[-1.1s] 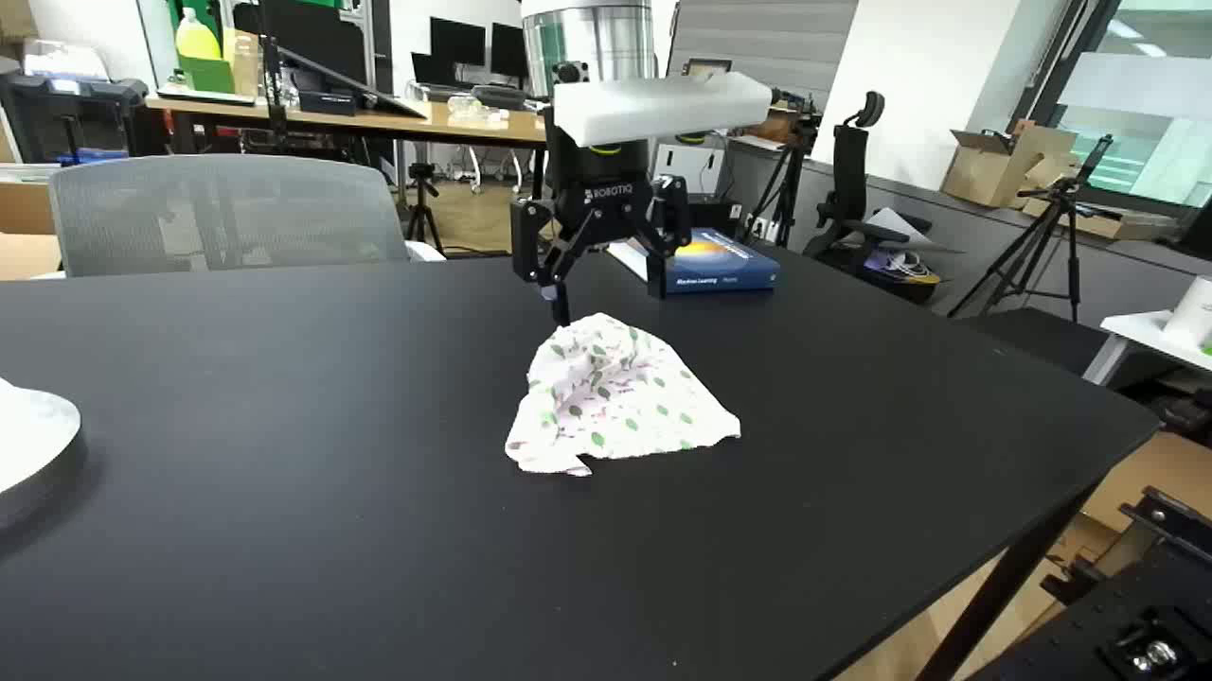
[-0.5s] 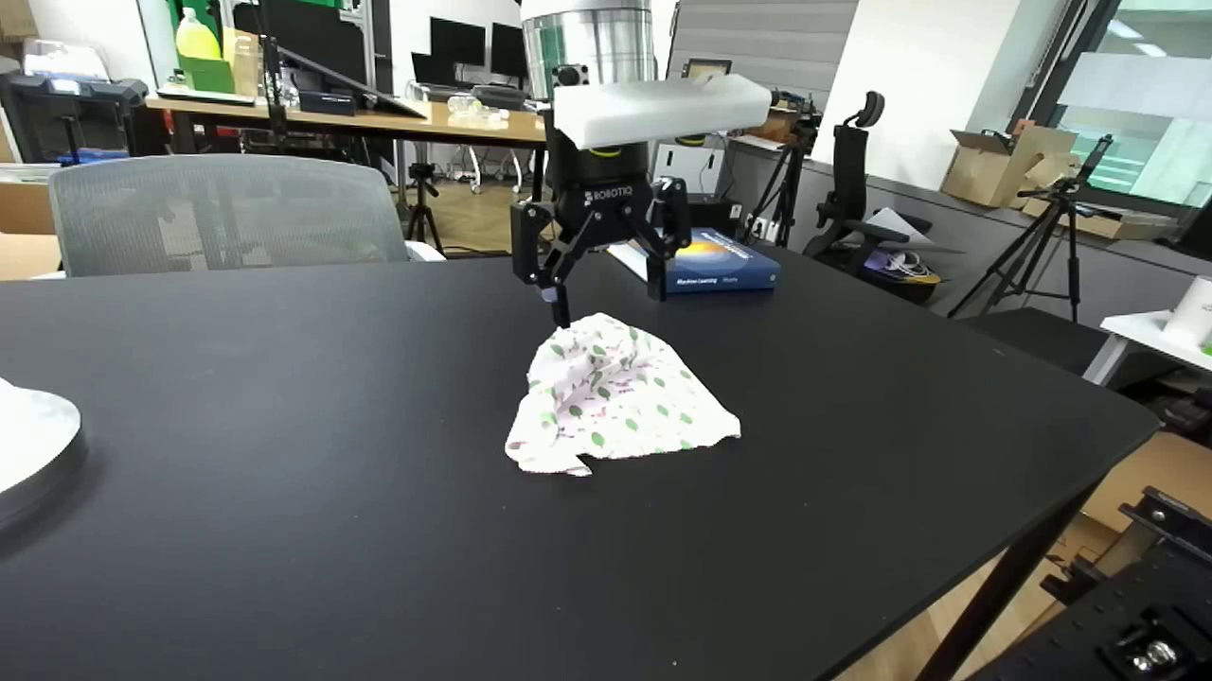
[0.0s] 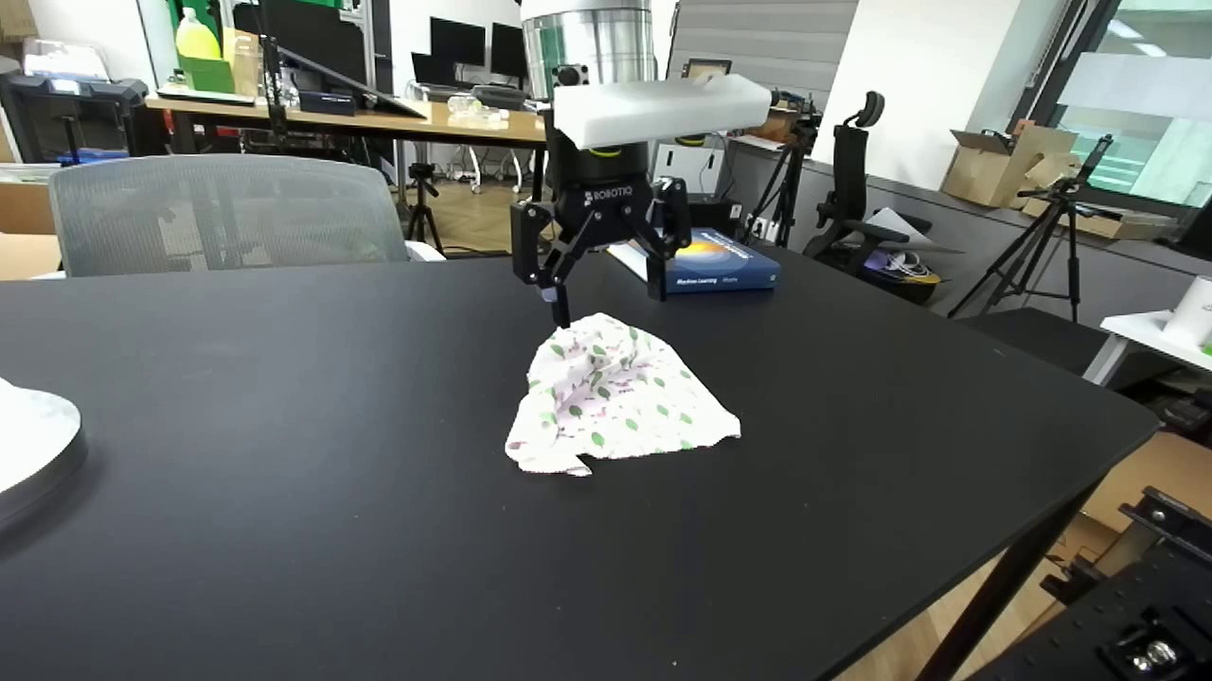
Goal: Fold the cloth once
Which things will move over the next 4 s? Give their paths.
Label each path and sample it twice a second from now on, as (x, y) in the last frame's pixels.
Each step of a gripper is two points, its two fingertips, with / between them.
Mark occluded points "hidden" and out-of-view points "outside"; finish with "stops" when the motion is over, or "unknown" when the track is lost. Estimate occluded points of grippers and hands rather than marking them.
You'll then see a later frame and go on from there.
white leaf-patterned cloth: (610, 395) (610, 395) (610, 395) (610, 395) (609, 395) (588, 382) (529, 340) (524, 354) (549, 367)
black two-finger gripper: (564, 327)/(657, 299) (547, 327)/(637, 304) (529, 327)/(617, 309) (523, 336)/(599, 324) (540, 350)/(577, 347) (539, 324)/(545, 324) (501, 253)/(508, 253) (512, 291)/(520, 293) (580, 310)/(587, 314)

